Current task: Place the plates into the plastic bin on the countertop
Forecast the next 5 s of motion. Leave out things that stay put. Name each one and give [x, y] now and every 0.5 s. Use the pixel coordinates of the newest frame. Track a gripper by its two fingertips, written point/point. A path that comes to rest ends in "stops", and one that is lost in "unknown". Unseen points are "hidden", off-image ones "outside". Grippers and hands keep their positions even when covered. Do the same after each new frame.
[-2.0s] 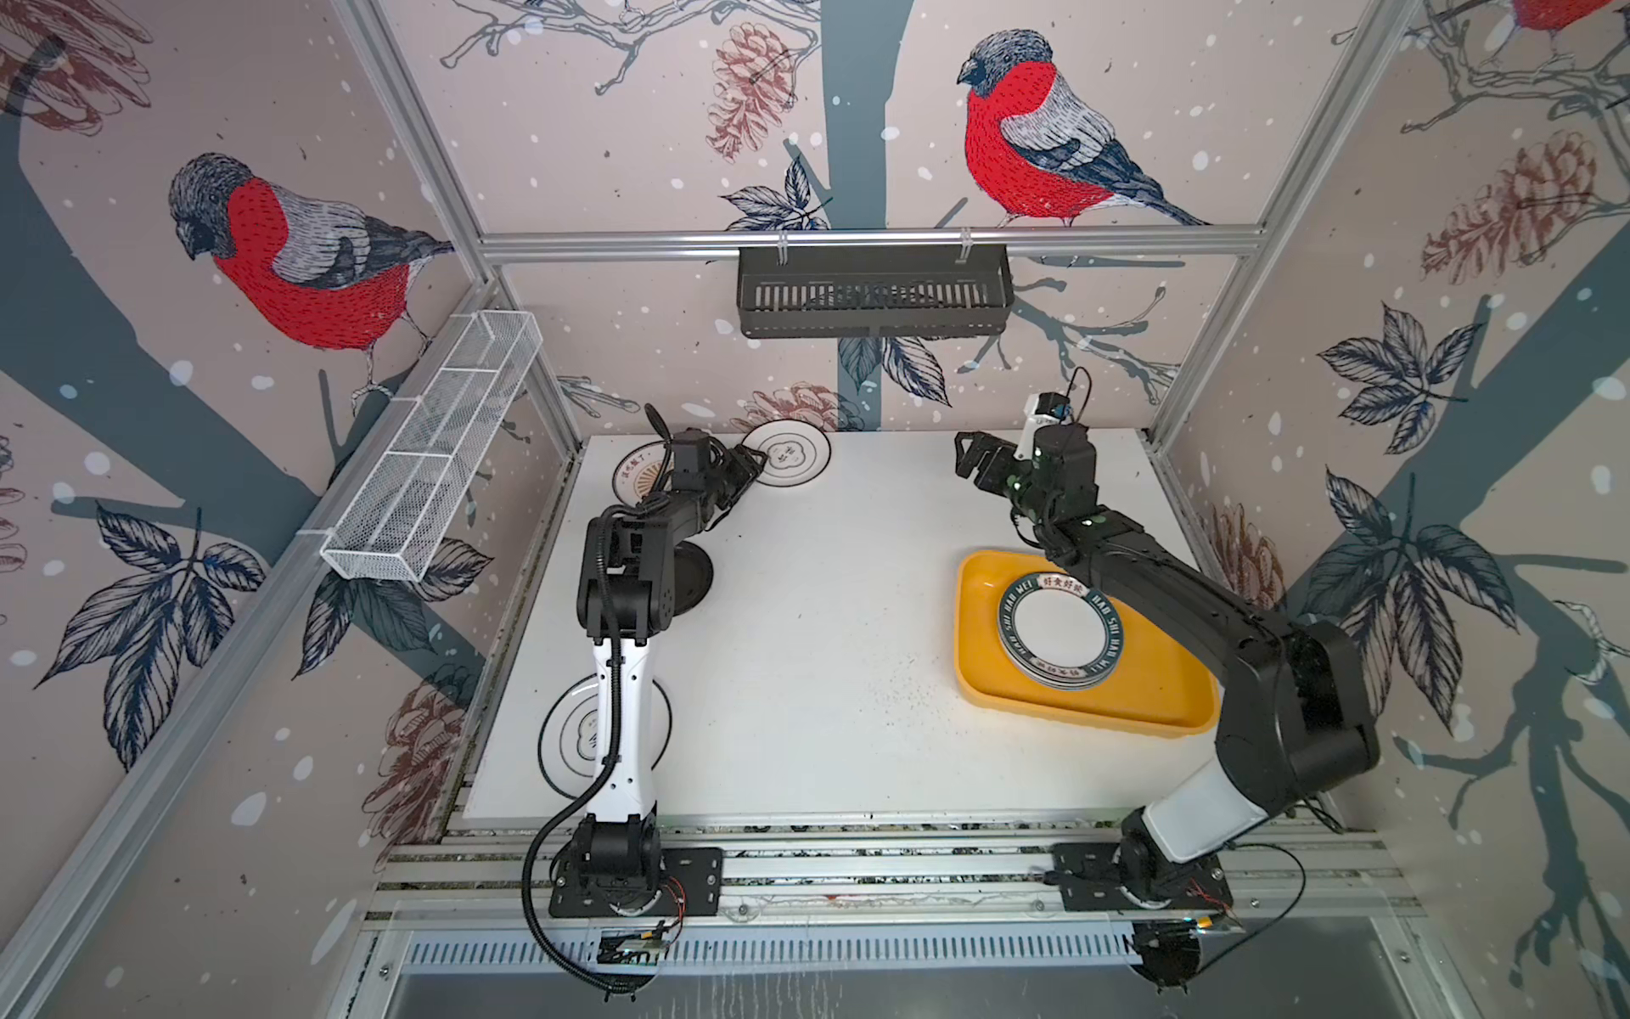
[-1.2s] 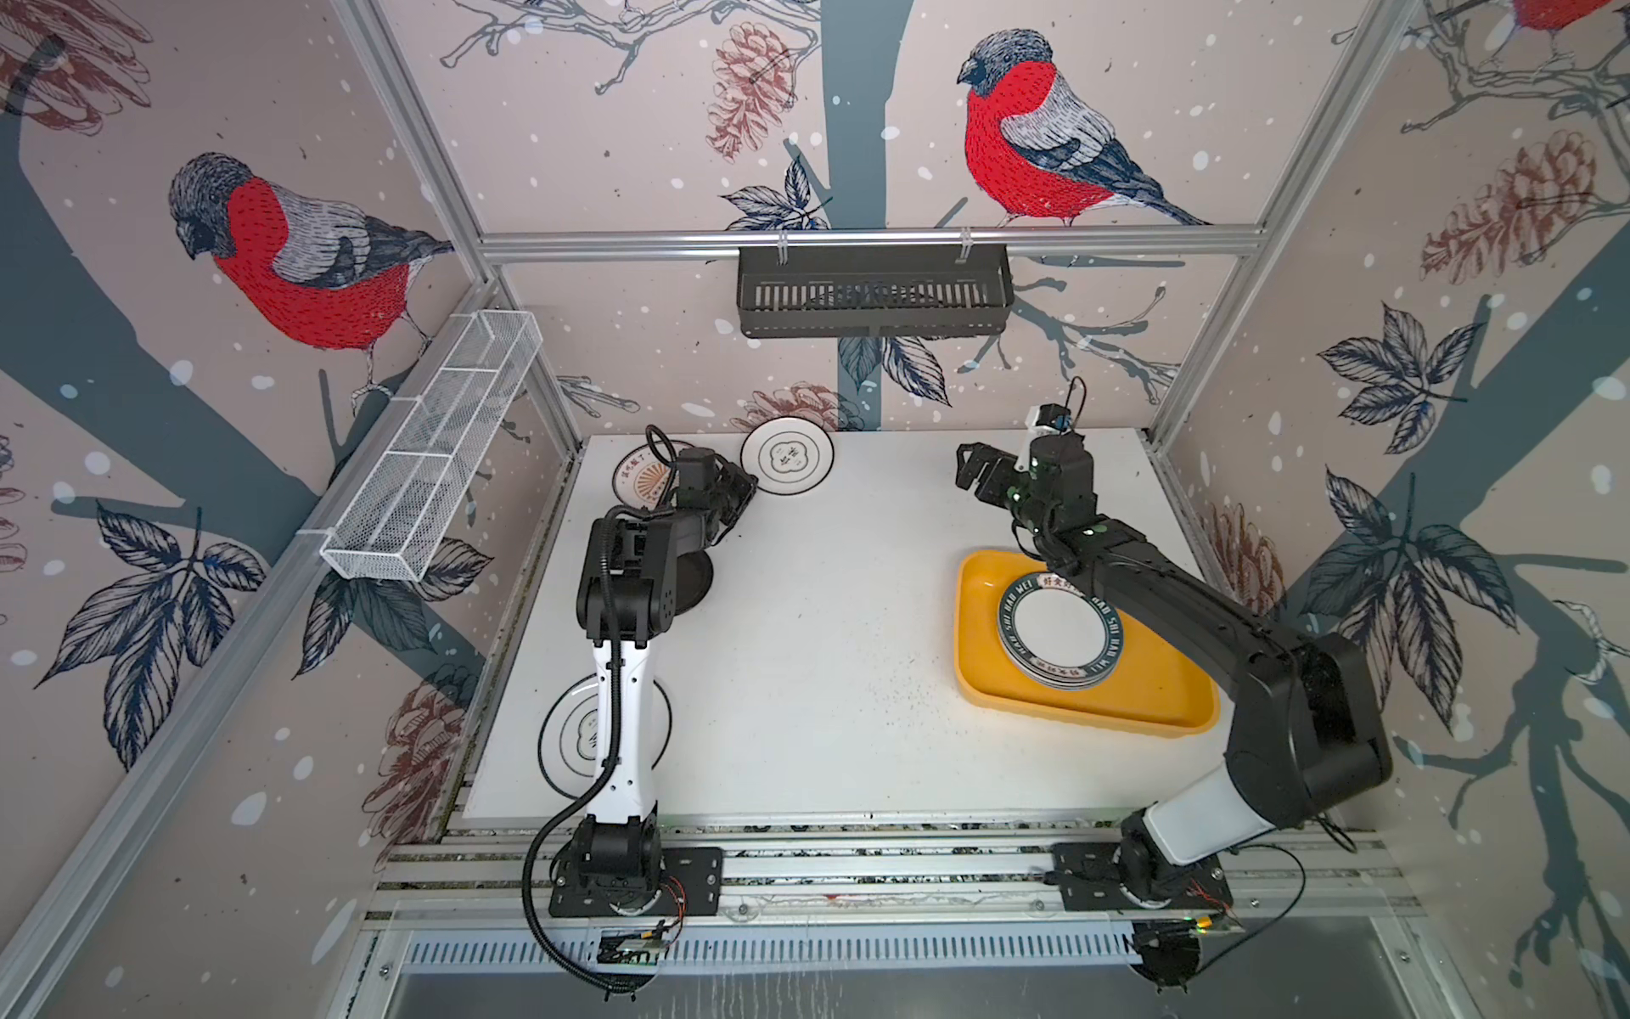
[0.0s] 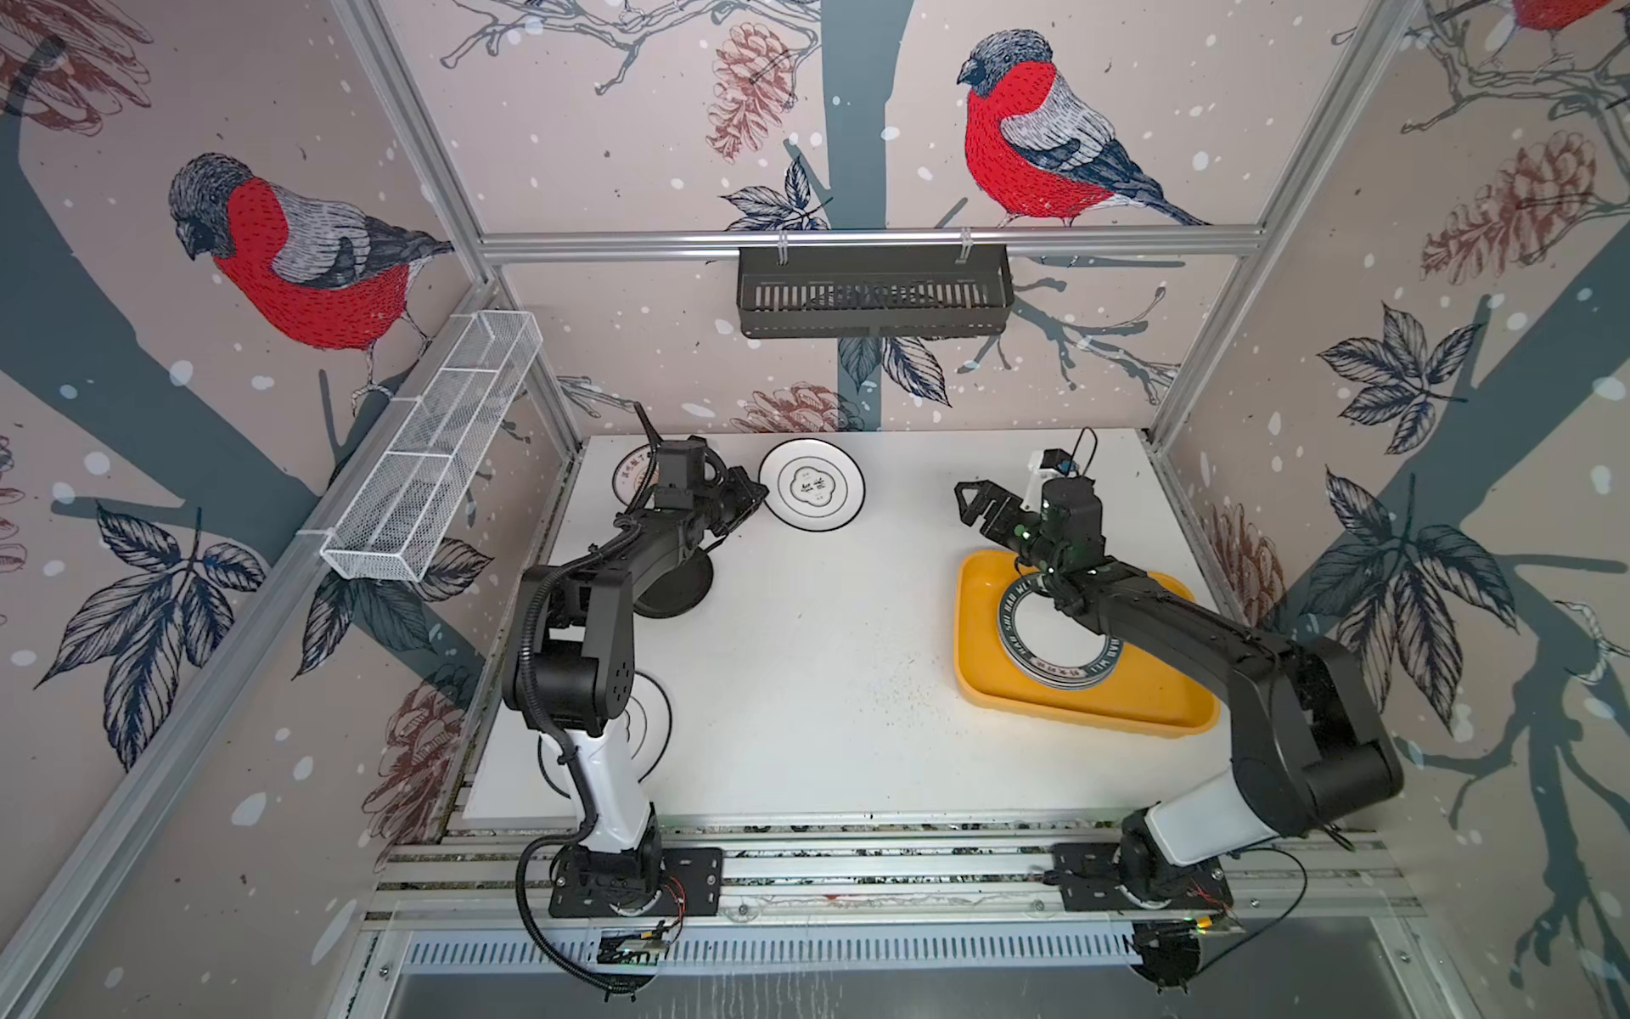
white plate with black rim: [812, 484] [816, 515] [827, 533] [836, 546] [837, 547] [835, 542] [830, 541] [826, 540] [833, 543] [837, 544] [866, 538]
robot's left gripper: [764, 490]/[767, 489] [765, 514]/[768, 512] [773, 529]/[775, 527] [783, 542]/[785, 541] [782, 543]/[785, 541] [781, 539]/[783, 537] [775, 539]/[777, 537] [772, 539]/[774, 537] [779, 540]/[781, 538] [775, 540]/[790, 528] [754, 525]/[791, 510]
robot's right gripper: [960, 484]/[999, 505] [927, 506]/[961, 523] [916, 509]/[951, 526] [914, 530]/[948, 547] [903, 546]/[931, 563] [896, 552]/[920, 567] [896, 546]/[919, 560] [884, 538]/[907, 552] [885, 543]/[889, 546] [886, 545]/[886, 545] [910, 537]/[910, 537]

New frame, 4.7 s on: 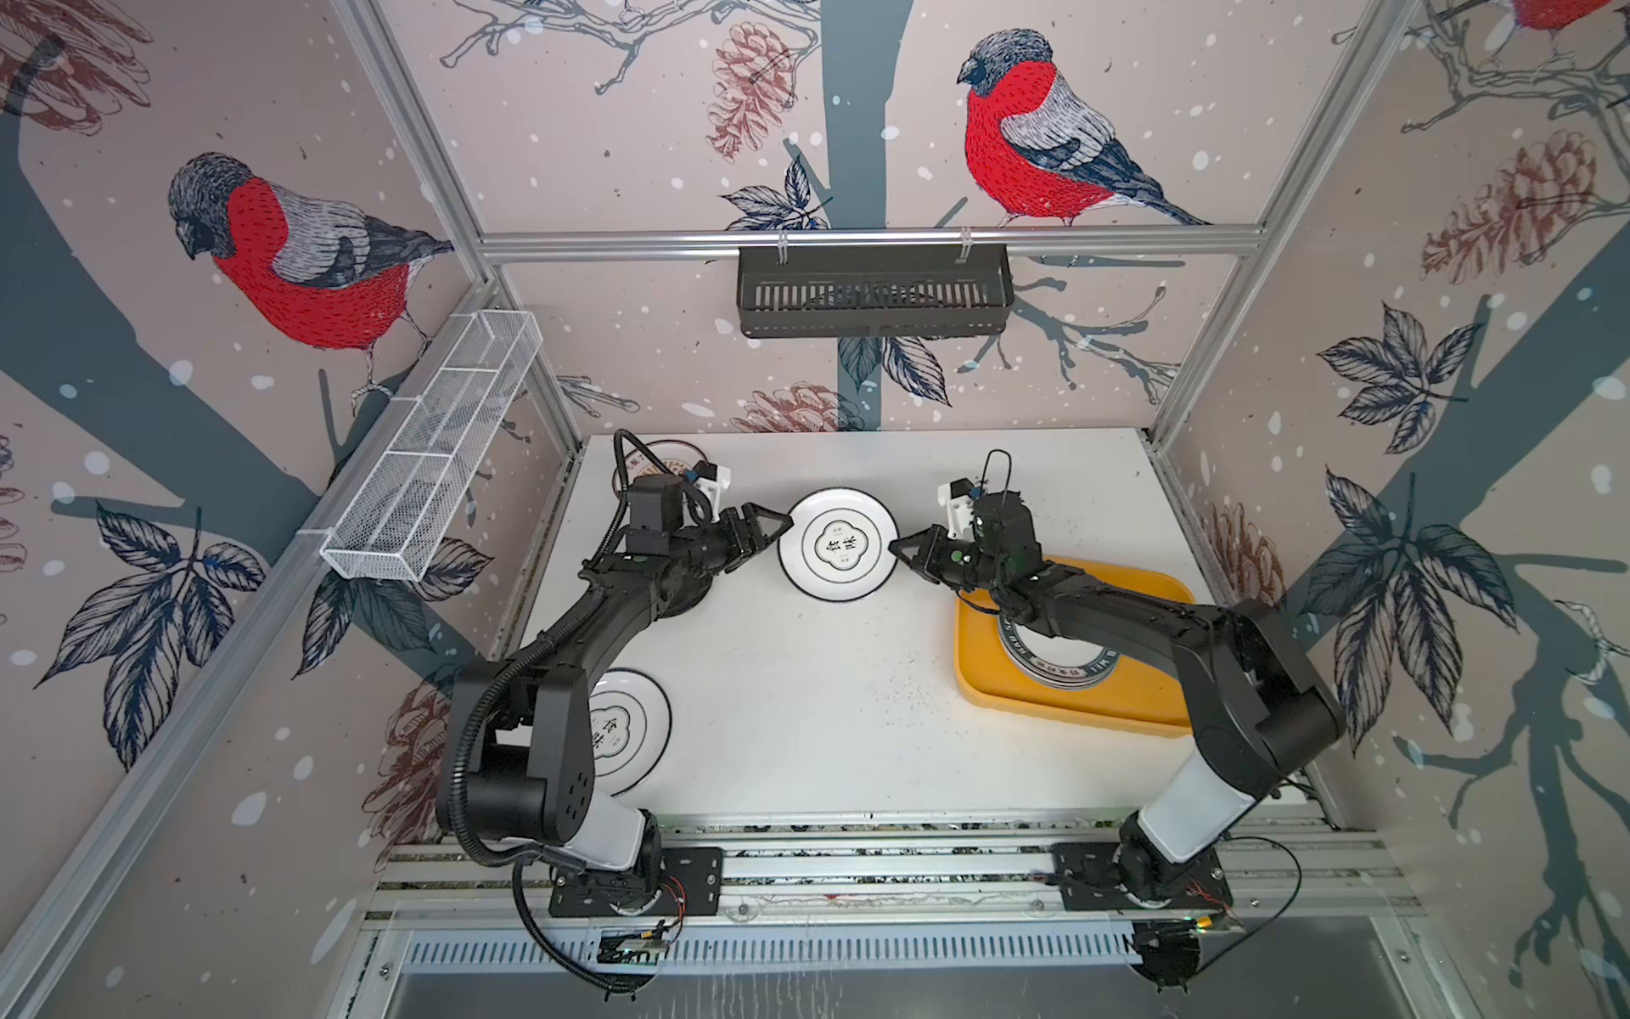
white plate with black rim: [838, 545] [884, 533] [930, 524] [969, 542] [1005, 561] [1025, 581] [1029, 602] [1057, 611] stops
robot's left gripper: [768, 537]/[791, 521] [766, 518]/[810, 511] [832, 542]/[882, 562] [839, 529]/[892, 551] [839, 543]/[892, 568] [843, 547]/[897, 574] [841, 545]/[897, 576] stops
robot's right gripper: [891, 542]/[892, 543] [930, 528]/[931, 529] [981, 532]/[982, 533] [1044, 554]/[1045, 555] [1076, 584]/[1077, 585] [1072, 606]/[1073, 607] [1075, 626]/[1076, 627] [1103, 638]/[1104, 639] [1109, 643]/[1110, 644] [1109, 645]/[1110, 647] [1112, 638]/[1119, 653]

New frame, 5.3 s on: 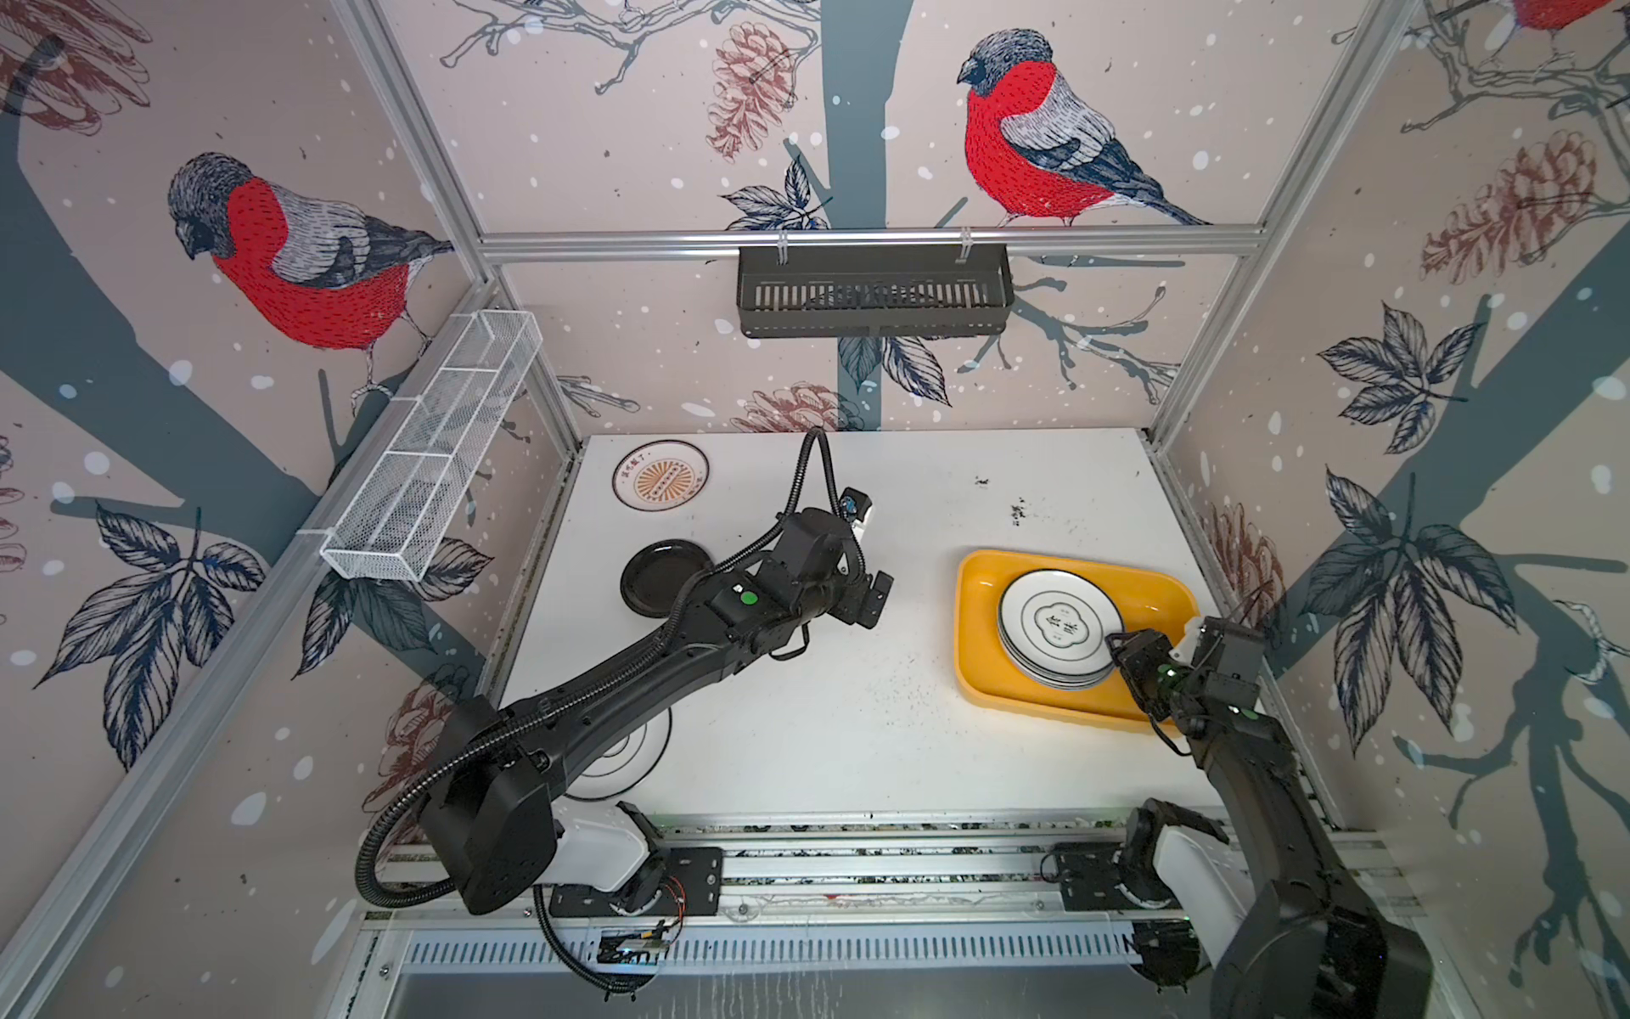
plate with orange sunburst pattern: [660, 474] [660, 474] [660, 474] [660, 474] [661, 474] [661, 474] [663, 474] [669, 469] [677, 469] [704, 463] [762, 444]
robot's left gripper: [830, 551]/[888, 580] [825, 550]/[884, 578] [772, 535]/[833, 547] [681, 536]/[739, 523] [622, 574]/[673, 546] [611, 562]/[656, 529] [626, 527]/[655, 493] [636, 506]/[645, 491] [646, 500]/[647, 497] [664, 499]/[665, 497] [725, 463]/[726, 461]
robot's right gripper: [1111, 633]/[1123, 657] [1115, 598]/[1144, 645] [1086, 534]/[1123, 570] [938, 480]/[980, 495] [860, 481]/[892, 489] [859, 472]/[888, 482] [880, 472]/[909, 482] [916, 455]/[947, 469] [933, 452]/[965, 470] [955, 461]/[989, 481] [970, 479]/[1004, 495]

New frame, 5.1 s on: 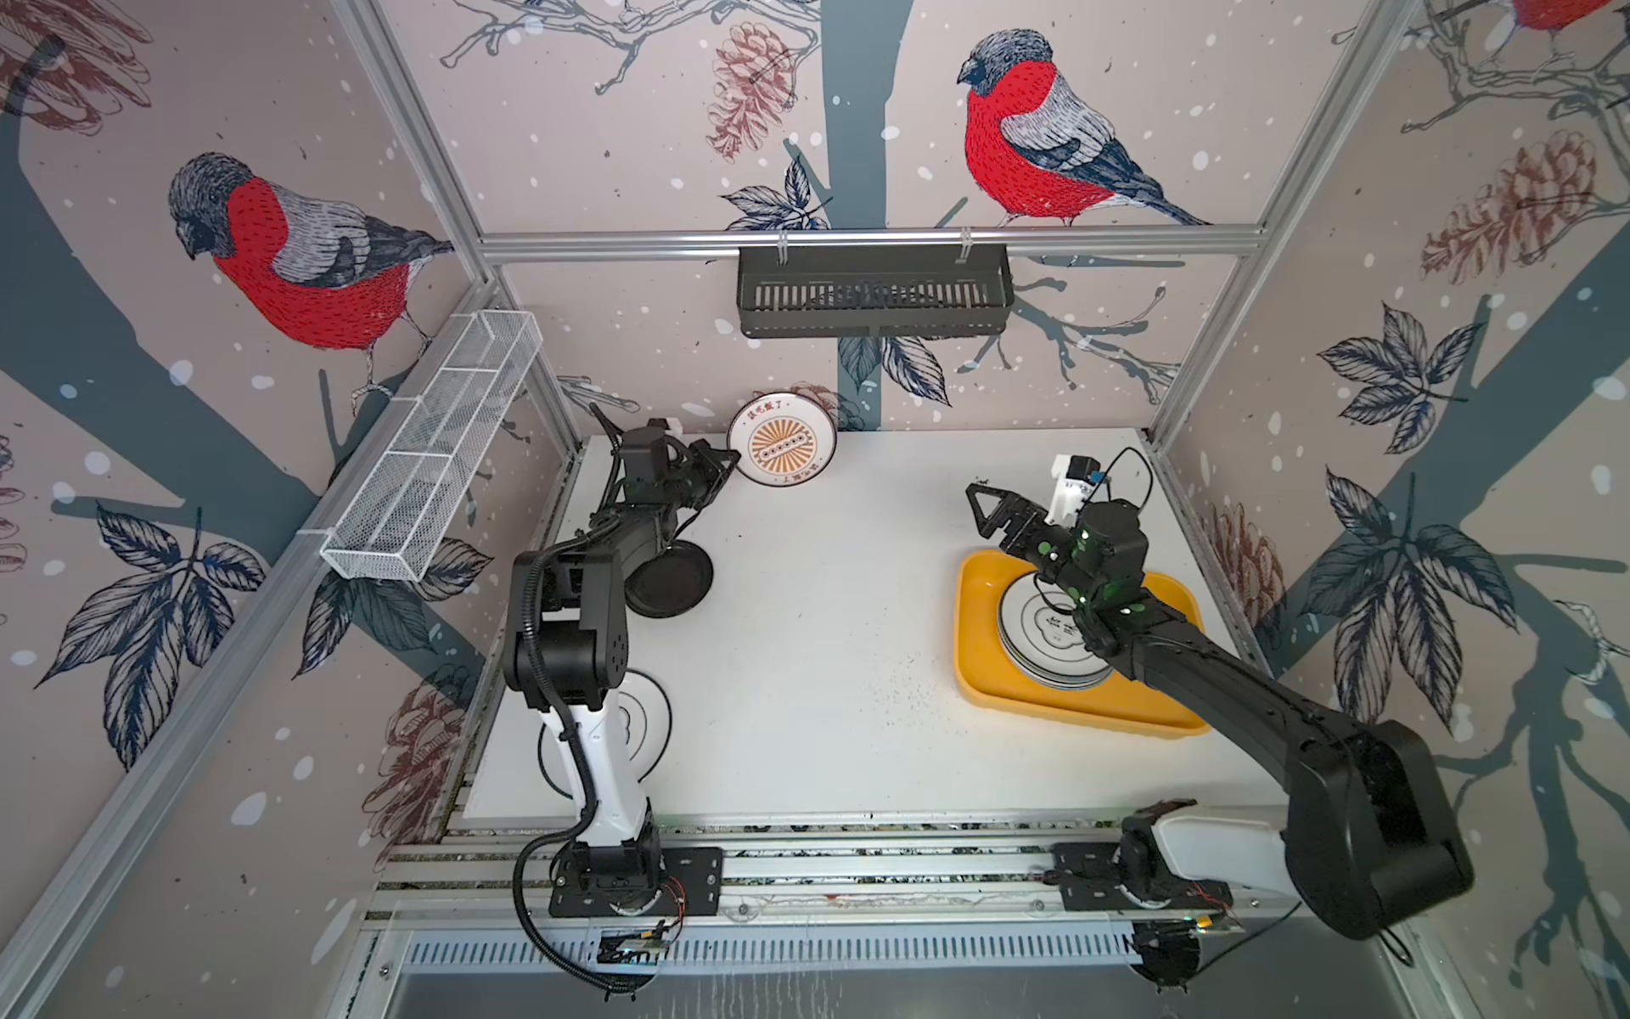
plate with orange sunburst pattern: [782, 438] [833, 461] [838, 509] [847, 515] [855, 522] [898, 515] [965, 541] [1022, 574] [1054, 606] [1059, 615] [1057, 619]
robot's left gripper: [739, 456]/[740, 454] [781, 463]/[783, 461] [785, 506]/[787, 505] [798, 512]/[799, 511] [789, 514]/[808, 502] [764, 502]/[803, 491] [870, 533]/[905, 547] [900, 562]/[934, 584] stops
robot's right gripper: [971, 488]/[1005, 503] [954, 494]/[985, 503] [898, 523]/[923, 530] [896, 530]/[904, 534] [901, 531]/[902, 532] [945, 525]/[945, 525] [1012, 562]/[1013, 563] [1071, 599]/[1072, 601] [1098, 634]/[1099, 636] [1102, 638]/[1103, 639] [1098, 635]/[1105, 647]

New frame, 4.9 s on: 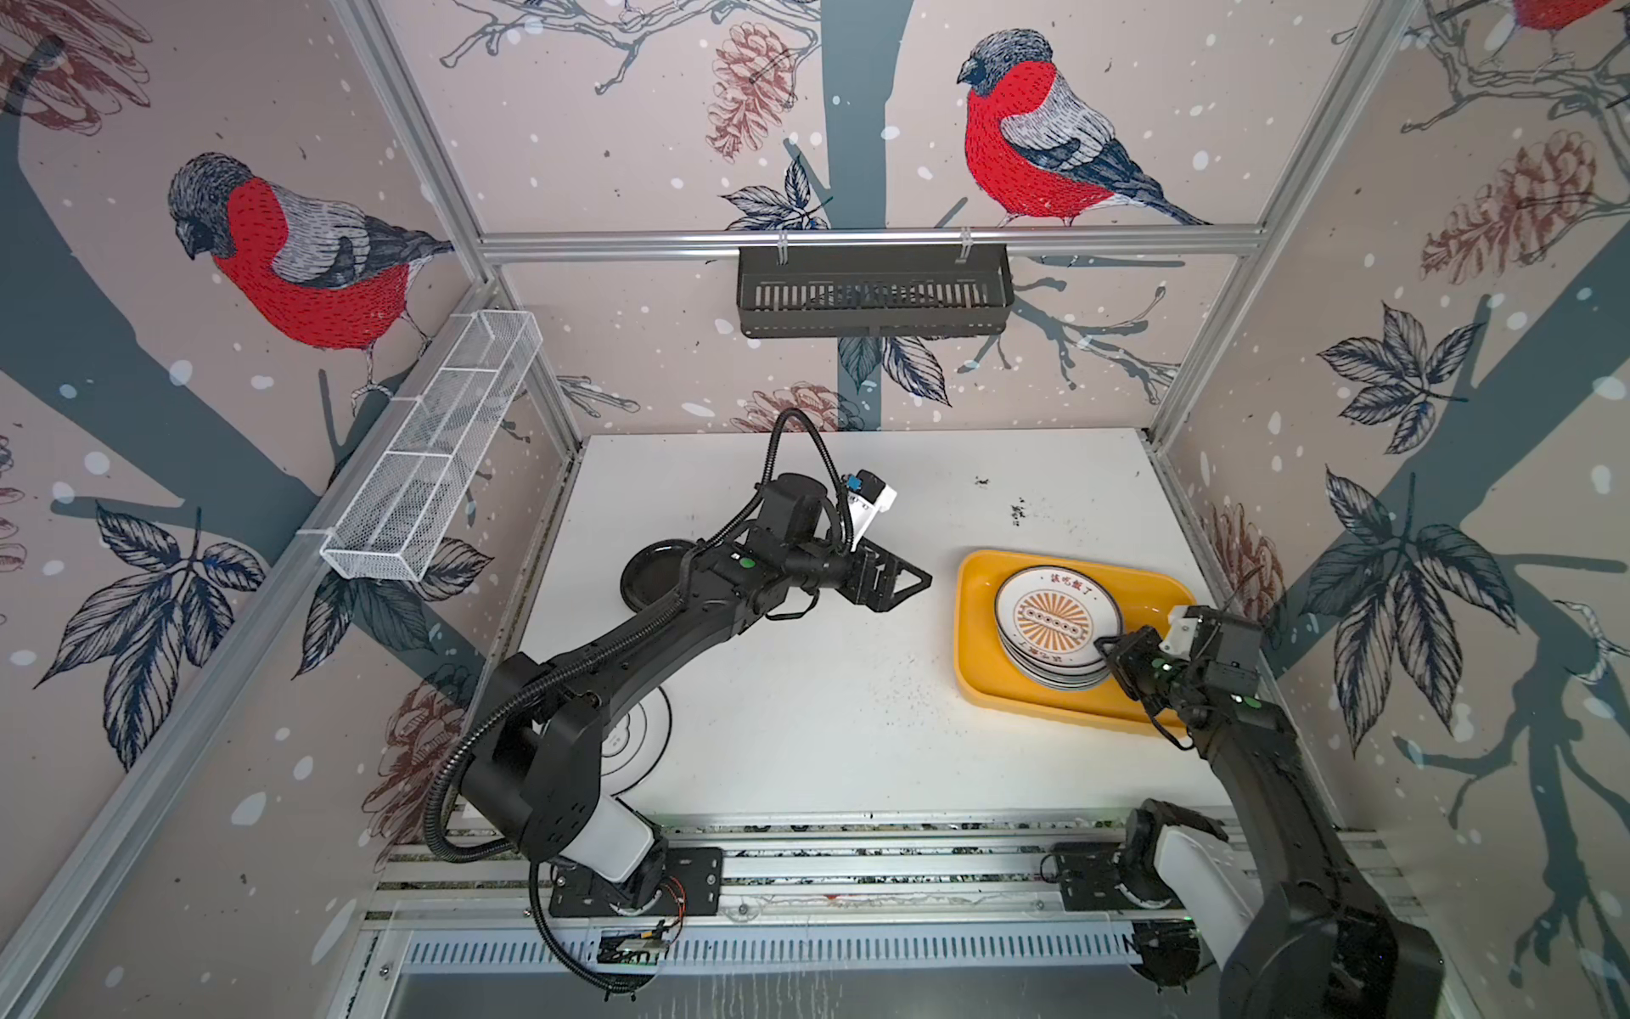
white plate with black rim: [606, 731] [606, 731] [606, 731] [606, 731] [606, 731] [606, 731] [606, 731] [606, 731] [606, 731] [630, 713] [678, 689]
robot's left gripper: [891, 557]/[929, 580] [888, 553]/[927, 576] [863, 545]/[909, 564] [783, 518]/[837, 523] [742, 511]/[799, 509] [680, 552]/[740, 537] [577, 672]/[625, 620] [520, 746]/[550, 678] [524, 773]/[542, 702] [556, 744]/[574, 679] [623, 710]/[646, 655]
robot's right gripper: [1098, 636]/[1104, 646] [1093, 623]/[1111, 654] [1097, 595]/[1125, 640] [1098, 594]/[1126, 640] [1106, 590]/[1141, 634] [1055, 532]/[1095, 558] [949, 500]/[987, 514] [908, 497]/[943, 507] [905, 493]/[938, 504] [892, 498]/[925, 509] [847, 530]/[881, 536]

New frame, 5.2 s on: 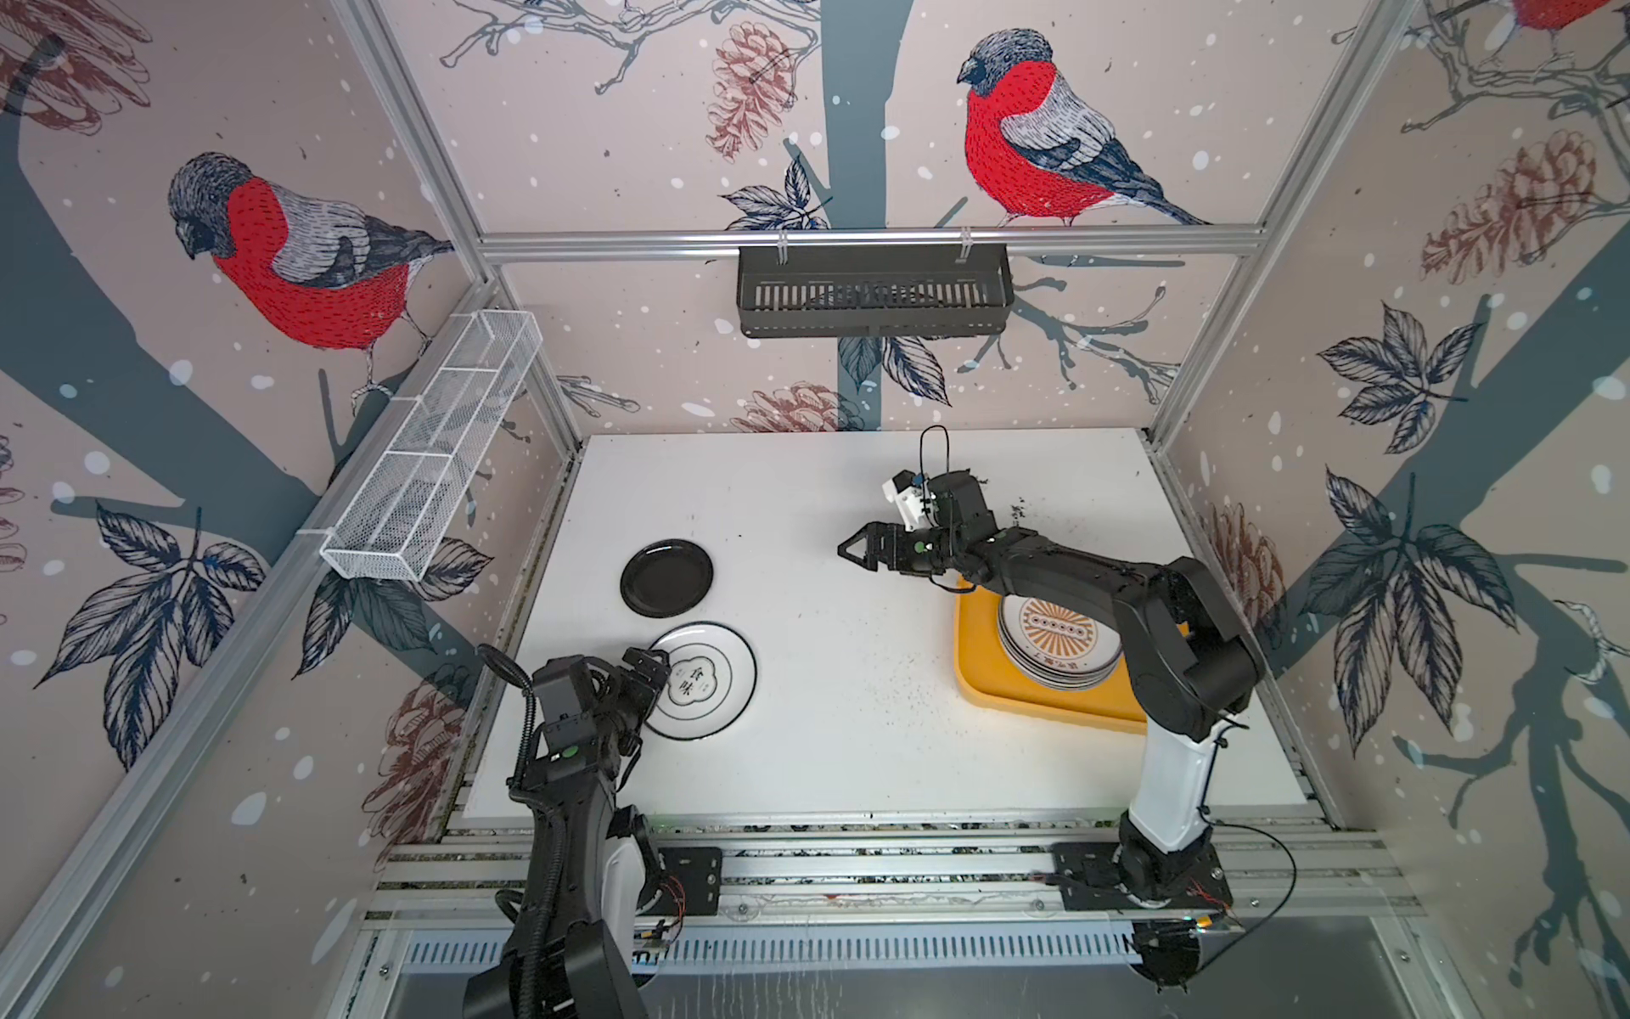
white plate with black rim: [695, 680] [719, 664] [742, 647] [757, 622] [773, 564] [826, 530] [889, 537] [912, 559] stops
robot's left gripper: [641, 708]/[665, 655] [691, 694]/[721, 652] [708, 678]/[718, 665] [709, 645]/[712, 642] [713, 574]/[716, 572] [772, 519]/[774, 518] [842, 521]/[844, 520] [860, 541]/[862, 540] stops
robot's right gripper: [840, 547]/[875, 553] [830, 574]/[866, 580] [836, 572]/[872, 579] [847, 558]/[881, 567] [895, 509]/[928, 519] [983, 500]/[1021, 517] [1010, 523]/[1048, 543] [970, 545]/[1006, 562] [953, 559]/[980, 573] [957, 567]/[964, 572] [960, 568]/[961, 569]

